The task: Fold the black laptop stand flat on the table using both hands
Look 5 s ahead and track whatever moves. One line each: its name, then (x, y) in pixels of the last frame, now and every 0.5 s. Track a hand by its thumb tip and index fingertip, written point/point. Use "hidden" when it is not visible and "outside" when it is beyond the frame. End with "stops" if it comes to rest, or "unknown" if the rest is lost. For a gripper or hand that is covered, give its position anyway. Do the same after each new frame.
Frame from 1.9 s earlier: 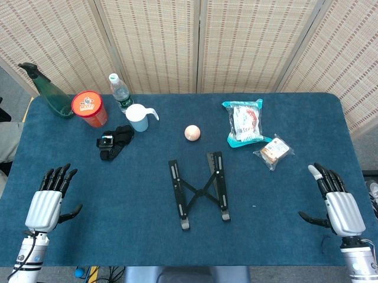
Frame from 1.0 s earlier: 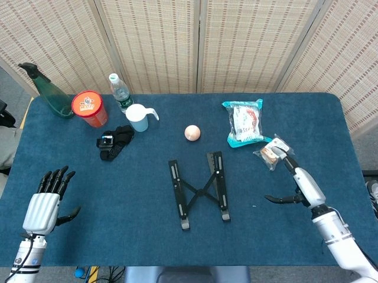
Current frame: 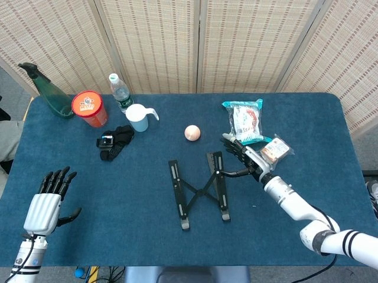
black laptop stand: (200, 190) (196, 193) (193, 201) (196, 208) stops
left hand: (81, 208)/(76, 173) (80, 209)/(75, 173) (82, 209)/(78, 173) (84, 208)/(81, 173) (84, 209)/(80, 174) (82, 209)/(78, 175) (81, 210)/(77, 175) (82, 210)/(78, 175) (85, 210)/(82, 176) (97, 212)/(99, 183) (114, 217)/(121, 193)
right hand: (220, 172)/(223, 135) (213, 174)/(210, 142) (223, 200)/(204, 163) (242, 234)/(217, 189) (248, 244)/(223, 196) (236, 232)/(217, 184) (225, 230)/(206, 187) (226, 235)/(207, 194) (230, 235)/(211, 195) (237, 225)/(220, 178) (244, 218)/(228, 168)

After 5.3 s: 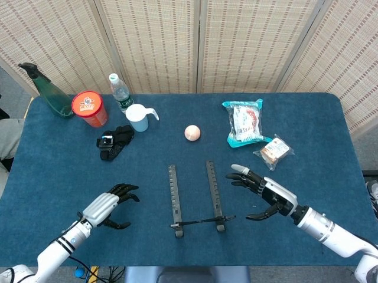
black laptop stand: (198, 208) (198, 208) (198, 208) (198, 208) (198, 208) (198, 208) (198, 208) (198, 208) (197, 206) (196, 202) (195, 198)
left hand: (130, 223)/(139, 201) (147, 235)/(158, 214) (158, 240)/(170, 220) (164, 242)/(177, 222) (165, 243)/(178, 223) (164, 242)/(177, 222) (154, 228)/(165, 206) (134, 207)/(141, 183) (118, 196)/(122, 171) (117, 190)/(123, 165) (131, 184)/(142, 162)
right hand: (246, 218)/(232, 166) (248, 217)/(235, 166) (250, 216)/(237, 166) (251, 216)/(239, 166) (252, 216)/(240, 166) (253, 216)/(241, 166) (253, 219)/(240, 169) (246, 222)/(231, 174) (232, 211)/(221, 164) (230, 198)/(221, 154) (237, 201)/(219, 163)

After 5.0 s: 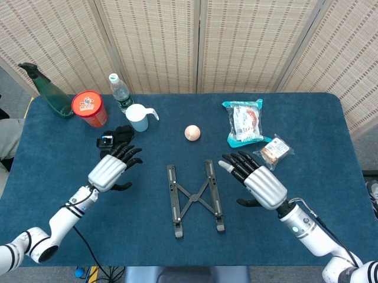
black laptop stand: (195, 198) (195, 198) (195, 198) (195, 198) (195, 198) (195, 198) (195, 198) (192, 197) (189, 196) (186, 196) (185, 199)
left hand: (131, 184)/(142, 162) (152, 189)/(169, 162) (161, 190)/(180, 163) (166, 191)/(184, 163) (167, 191)/(183, 163) (166, 192)/(182, 163) (167, 193)/(182, 163) (168, 193)/(182, 163) (168, 193)/(183, 163) (169, 193)/(185, 163) (163, 190)/(178, 159)
right hand: (237, 201)/(219, 163) (237, 208)/(210, 182) (237, 210)/(211, 185) (233, 210)/(209, 189) (228, 209)/(205, 190) (224, 208)/(202, 190) (219, 207)/(196, 188) (215, 206)/(192, 187) (209, 204)/(185, 185) (200, 203)/(176, 183) (200, 204)/(175, 183)

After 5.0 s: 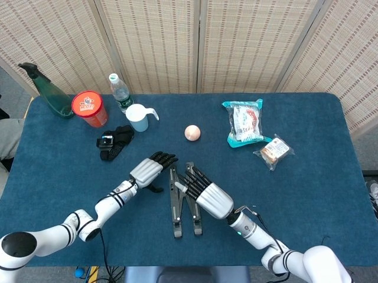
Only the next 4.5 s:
left hand: (163, 190)/(178, 159) (148, 178)/(158, 145) (139, 175)/(145, 140) (133, 174)/(138, 140) (132, 174)/(137, 140) (132, 174)/(137, 140) (134, 175)/(138, 141) (133, 174)/(139, 140) (119, 174)/(122, 139) (99, 176)/(99, 140)
right hand: (200, 204)/(175, 183) (198, 212)/(168, 193) (204, 218)/(166, 206) (199, 213)/(167, 207) (197, 211)/(165, 207) (196, 210)/(163, 207) (193, 208)/(166, 205) (194, 204)/(168, 198) (218, 193)/(192, 173) (248, 181)/(231, 150)

